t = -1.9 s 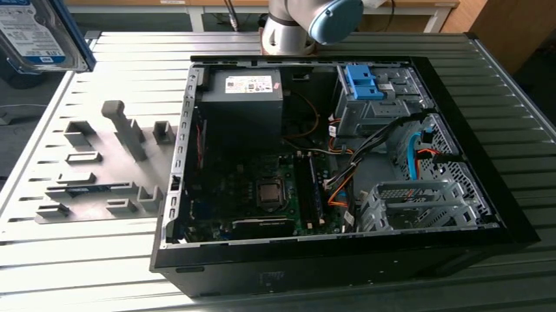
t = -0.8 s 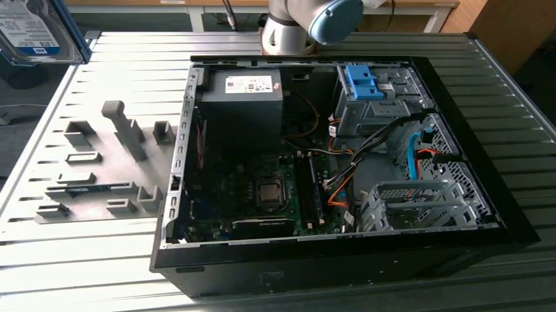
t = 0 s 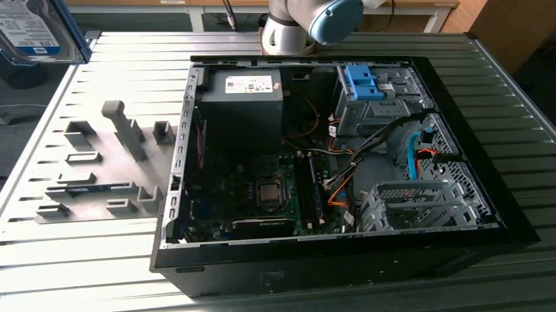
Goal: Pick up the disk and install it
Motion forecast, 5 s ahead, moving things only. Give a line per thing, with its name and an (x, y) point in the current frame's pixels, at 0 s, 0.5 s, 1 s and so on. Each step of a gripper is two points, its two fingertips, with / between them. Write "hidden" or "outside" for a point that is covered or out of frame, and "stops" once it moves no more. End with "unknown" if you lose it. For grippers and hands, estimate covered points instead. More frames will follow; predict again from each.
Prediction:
hard disk in blue caddy: (26, 17) (28, 17) (30, 16) (32, 16) (33, 16) (35, 16) (36, 16) stops

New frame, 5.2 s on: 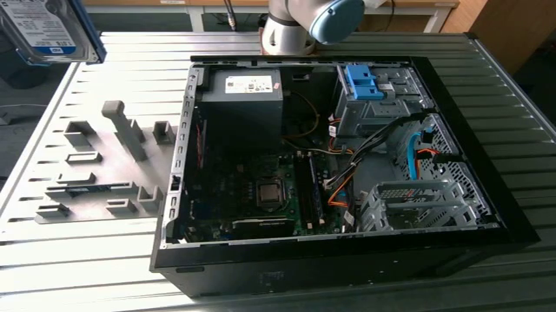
hard disk in blue caddy: (42, 16) (44, 16) (46, 16) (48, 16) (50, 16) (51, 16) (54, 16) (56, 16) (58, 16) stops

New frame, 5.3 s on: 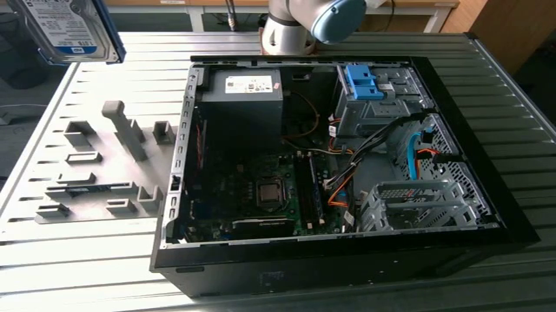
hard disk in blue caddy: (63, 16) (65, 16) (68, 16) (71, 16) (73, 16) (74, 16) (76, 16) (78, 16) (80, 16) (83, 16) (87, 16)

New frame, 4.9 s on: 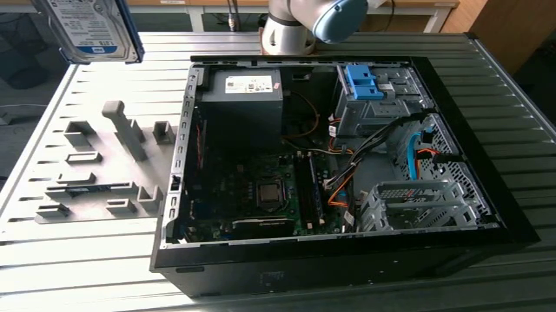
hard disk in blue caddy: (84, 16) (97, 16) (111, 16) (124, 16) (134, 16) (138, 16) (138, 16) (139, 18) (140, 20) (153, 20) (168, 20)

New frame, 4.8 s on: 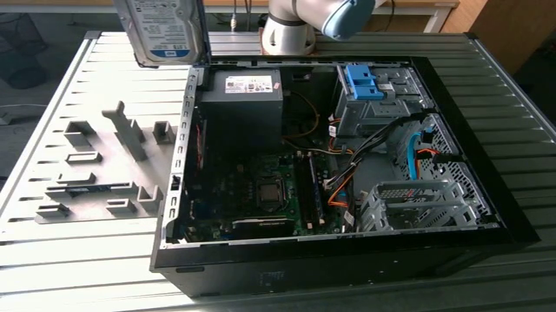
hard disk in blue caddy: (162, 20) (176, 20) (189, 20) (193, 20) (194, 22) (194, 25) (201, 26) (211, 27) (216, 27) (217, 30) (217, 33)
gripper: outside outside outside outside outside outside/(164, 1) outside/(171, 2) outside/(183, 2) outside/(190, 2) outside/(190, 5) outside/(189, 10)

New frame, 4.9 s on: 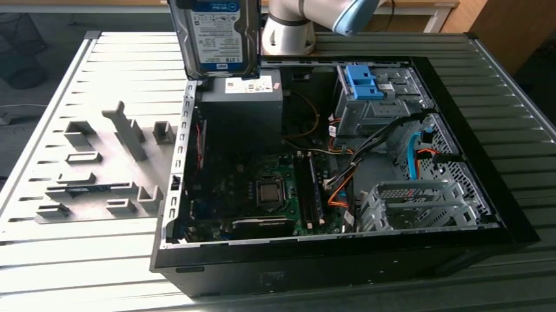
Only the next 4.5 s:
hard disk in blue caddy: (217, 33) (218, 36) (220, 38) (229, 38) (239, 38) (248, 38) (248, 38) (248, 38) (248, 41) (248, 45)
gripper: outside/(189, 9) (191, 1)/(188, 13) (194, 3)/(192, 15) (204, 4)/(202, 15) (215, 4)/(214, 16) (223, 4)/(223, 16) (224, 4)/(223, 16) (224, 4)/(223, 16) (224, 5)/(223, 17) (223, 10)/(223, 23)

